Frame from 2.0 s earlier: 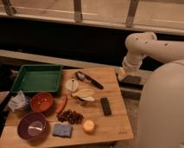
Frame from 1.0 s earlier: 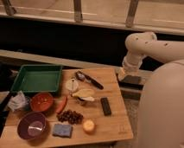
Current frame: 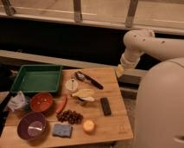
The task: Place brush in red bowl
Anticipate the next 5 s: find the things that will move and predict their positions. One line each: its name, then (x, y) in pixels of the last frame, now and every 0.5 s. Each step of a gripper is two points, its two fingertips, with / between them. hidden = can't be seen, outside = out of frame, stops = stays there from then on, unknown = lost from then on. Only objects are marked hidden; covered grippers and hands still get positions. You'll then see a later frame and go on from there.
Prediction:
robot's right gripper: (120, 76)/(132, 71) (107, 72)/(117, 65) (102, 72)/(112, 65) (95, 76)/(105, 68) (91, 81)/(99, 72) (90, 80)/(98, 71) (90, 81)/(98, 72) (87, 81)/(95, 72) (87, 84)/(95, 76) (84, 83)/(90, 75) (86, 80)/(87, 78)

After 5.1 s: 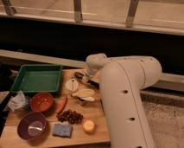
black-handled dish brush: (88, 80) (89, 76) (88, 68) (81, 65) (72, 71) (63, 79) (61, 80) (58, 82) (53, 87) (49, 94) (46, 99)
robot's right gripper: (87, 80)/(87, 79) (88, 76)/(89, 75) (87, 68)/(88, 68) (80, 66)/(81, 65) (71, 72)/(71, 71) (63, 81)/(63, 80) (61, 82)/(61, 81) (60, 82)/(60, 81) (48, 92)/(47, 90) (42, 101)/(41, 100) (46, 101)/(46, 100)

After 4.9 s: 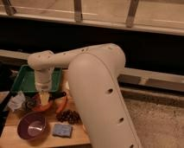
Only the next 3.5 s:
black-handled dish brush: (45, 100) (50, 96) (49, 99) (48, 101) (51, 99) (53, 101) (64, 106) (63, 105)
red bowl: (42, 102) (42, 102) (42, 102) (42, 102) (42, 102) (43, 103) (50, 104) (49, 104)
robot's right gripper: (45, 102)/(45, 101) (50, 98)/(50, 97) (49, 101)/(49, 100) (47, 105)/(47, 102) (50, 108)/(50, 94) (50, 109)/(50, 94) (50, 104)/(51, 88) (55, 89)/(56, 72)

